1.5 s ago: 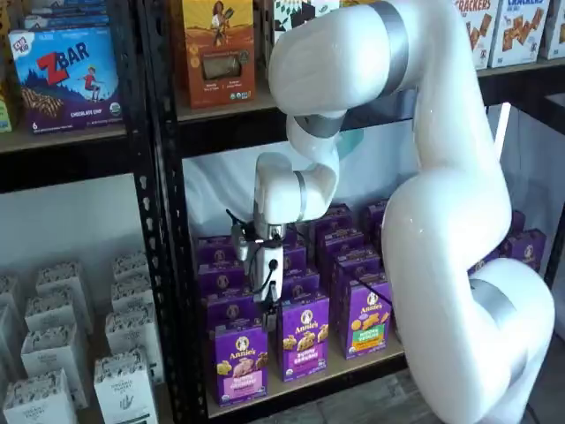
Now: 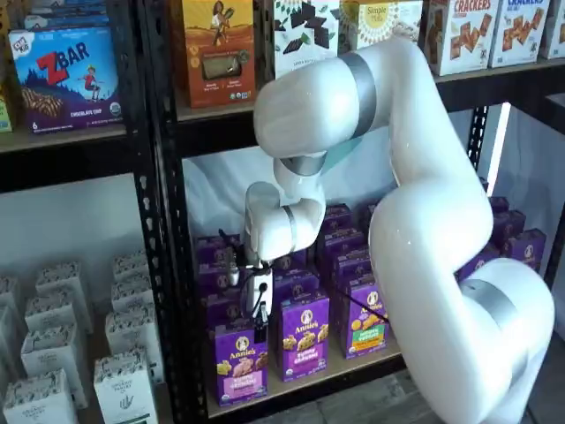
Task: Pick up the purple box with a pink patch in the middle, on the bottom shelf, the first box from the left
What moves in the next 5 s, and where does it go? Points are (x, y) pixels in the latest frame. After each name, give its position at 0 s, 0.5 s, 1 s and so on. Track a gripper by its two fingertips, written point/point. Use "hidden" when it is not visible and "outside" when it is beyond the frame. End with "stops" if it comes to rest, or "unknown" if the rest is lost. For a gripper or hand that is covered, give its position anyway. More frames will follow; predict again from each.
purple box with pink patch: (240, 363) (240, 363) (240, 363) (240, 363) (240, 364) (240, 365) (241, 365) (243, 364) (250, 362) (261, 356) (267, 348)
robot gripper: (260, 344)/(255, 325) (260, 348)/(254, 329) (260, 353)/(253, 333) (260, 358)/(252, 337) (258, 357)/(253, 342) (257, 357)/(253, 346) (257, 356)/(253, 346) (259, 354)/(255, 344) (266, 348)/(262, 340) (276, 340)/(273, 332) (284, 331)/(280, 323)

